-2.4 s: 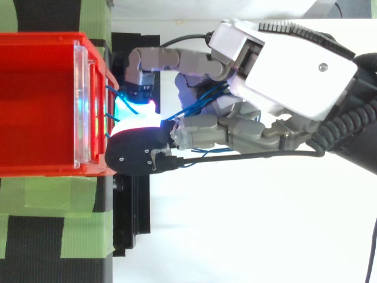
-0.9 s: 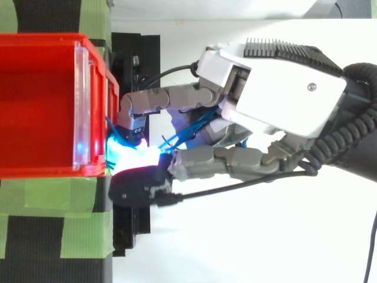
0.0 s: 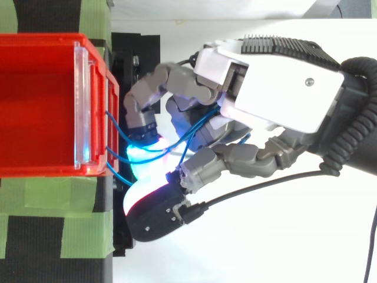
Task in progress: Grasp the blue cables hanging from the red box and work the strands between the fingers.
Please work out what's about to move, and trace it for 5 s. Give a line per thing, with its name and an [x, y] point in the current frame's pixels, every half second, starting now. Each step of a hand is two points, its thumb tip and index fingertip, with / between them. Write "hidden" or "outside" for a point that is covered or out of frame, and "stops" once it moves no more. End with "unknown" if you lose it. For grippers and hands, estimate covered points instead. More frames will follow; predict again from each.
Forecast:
blue cable bundle: [167, 146] [169, 127] [176, 122] [177, 113] [175, 105] [175, 102] [175, 94] [174, 90] [175, 95] [175, 101] [176, 108]
robot hand: [127, 213]/[147, 184] [142, 175]/[145, 150] [143, 161]/[156, 141] [140, 148]/[150, 135] [132, 137]/[137, 131] [131, 131]/[132, 130] [129, 118]/[130, 122] [130, 111]/[130, 121] [131, 115]/[129, 129] [131, 121]/[129, 138] [130, 133]/[134, 147]

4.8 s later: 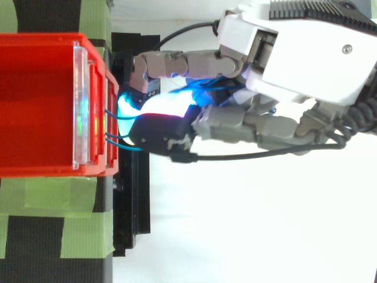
blue cable bundle: [176, 104] [176, 115] [176, 114] [177, 110] [176, 97] [175, 85] [174, 72] [172, 78] [170, 77] [170, 72] [175, 85]
robot hand: [131, 125]/[128, 143] [128, 145]/[143, 152] [132, 141]/[146, 151] [138, 131]/[145, 149] [141, 130]/[151, 130] [143, 128]/[157, 112] [146, 127]/[163, 93] [145, 137]/[162, 102] [138, 129]/[150, 105] [130, 114]/[138, 101] [138, 141]/[145, 111]

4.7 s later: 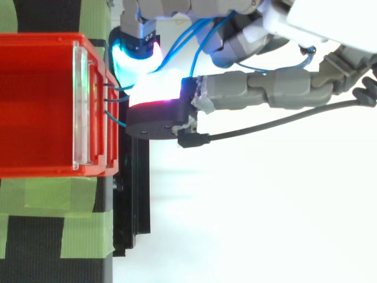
blue cable bundle: [170, 70] [178, 94] [176, 94] [181, 110] [186, 126] [186, 125] [184, 125] [180, 115] [180, 116] [183, 120] [183, 115]
robot hand: [127, 110]/[135, 99] [146, 163]/[151, 120] [138, 148]/[151, 119] [145, 156]/[163, 131] [154, 168]/[172, 145] [153, 160]/[159, 146] [153, 158]/[157, 147] [147, 137]/[144, 143] [149, 143]/[142, 141] [150, 152]/[154, 147] [151, 139]/[147, 144]

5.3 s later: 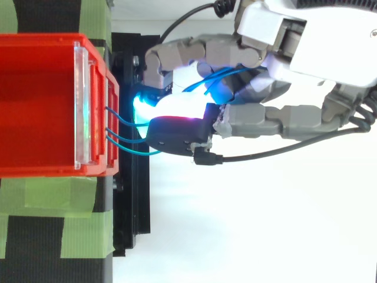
blue cable bundle: [183, 111] [190, 130] [189, 127] [189, 123] [189, 108] [188, 99] [187, 97] [185, 95] [186, 99] [188, 107] [191, 113]
robot hand: [148, 126]/[148, 140] [182, 201]/[187, 153] [168, 180]/[174, 149] [178, 190]/[170, 138] [166, 160]/[174, 116] [153, 137]/[166, 112] [153, 130]/[155, 114] [154, 123]/[141, 118] [154, 128]/[135, 127] [156, 136]/[141, 132] [158, 142]/[146, 137]

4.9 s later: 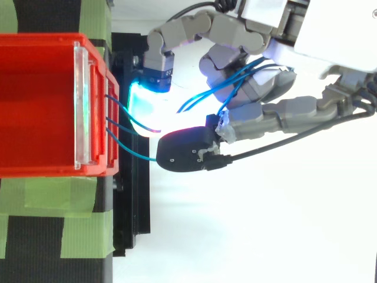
blue cable bundle: [190, 114] [192, 112] [193, 115] [193, 116] [194, 124] [196, 135] [198, 136] [197, 138] [189, 140] [190, 141] [186, 136]
robot hand: [157, 143]/[146, 137] [160, 139]/[147, 137] [163, 144]/[151, 139] [164, 144]/[151, 141] [173, 161]/[169, 148] [185, 189]/[196, 158] [189, 195]/[201, 160] [192, 201]/[202, 161] [186, 210]/[183, 162] [169, 196]/[187, 163] [171, 190]/[154, 150]

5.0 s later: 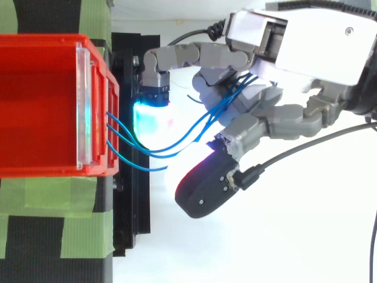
blue cable bundle: [186, 136] [187, 136] [187, 136] [186, 133] [188, 131] [191, 129] [193, 129] [197, 129] [196, 114] [195, 107] [193, 106]
robot hand: [171, 190]/[154, 150] [176, 201]/[171, 155] [163, 181]/[169, 156] [160, 172]/[159, 154] [167, 171]/[165, 152] [174, 170]/[172, 151] [182, 173]/[181, 150] [190, 187]/[199, 152] [175, 167]/[196, 134] [165, 151]/[188, 126] [160, 141]/[178, 124]

